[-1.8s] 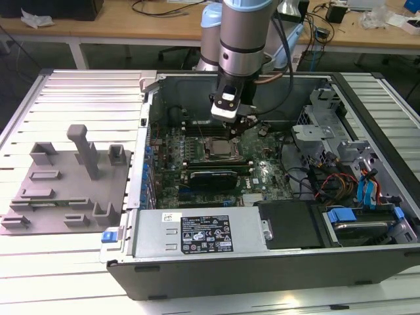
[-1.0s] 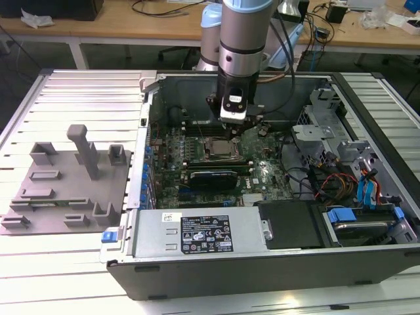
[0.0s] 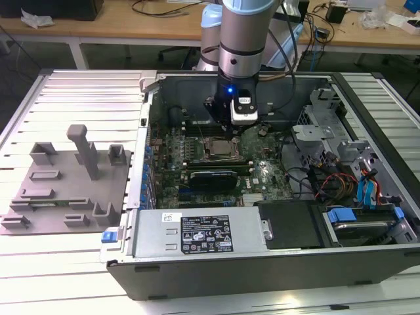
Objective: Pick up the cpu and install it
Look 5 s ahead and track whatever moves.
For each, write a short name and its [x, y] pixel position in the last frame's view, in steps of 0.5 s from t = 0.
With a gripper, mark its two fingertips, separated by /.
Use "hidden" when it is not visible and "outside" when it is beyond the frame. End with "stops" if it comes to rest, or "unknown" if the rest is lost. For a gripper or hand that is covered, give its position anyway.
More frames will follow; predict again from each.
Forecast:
gripper: [229, 139]/[229, 139] [229, 139]/[229, 139] [229, 140]/[229, 140] [229, 140]/[228, 140] [228, 142]/[228, 142] [228, 142]/[227, 142] [224, 142]/[224, 142] [221, 142]/[220, 142] [218, 143]/[218, 143] [217, 145]/[217, 145] [213, 146]/[213, 146]

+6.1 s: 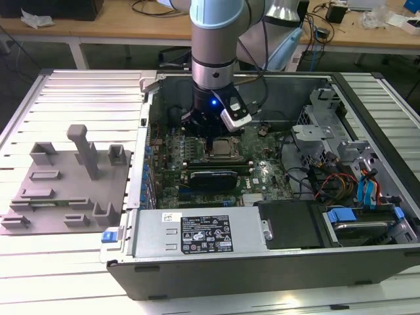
gripper: [209, 148]/[209, 148] [208, 149]/[208, 149] [208, 149]/[208, 149] [208, 150]/[208, 150] [208, 150]/[208, 150] [208, 150]/[208, 150] [208, 150]/[208, 150] [208, 146]/[208, 146] [209, 142]/[209, 142] [209, 139]/[209, 139] [214, 139]/[213, 139]

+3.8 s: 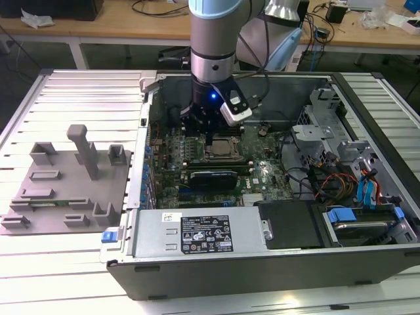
gripper: [209, 144]/[208, 144] [209, 139]/[209, 140] [212, 139]/[212, 139] [216, 139]/[215, 139] [221, 139]/[220, 139] stops

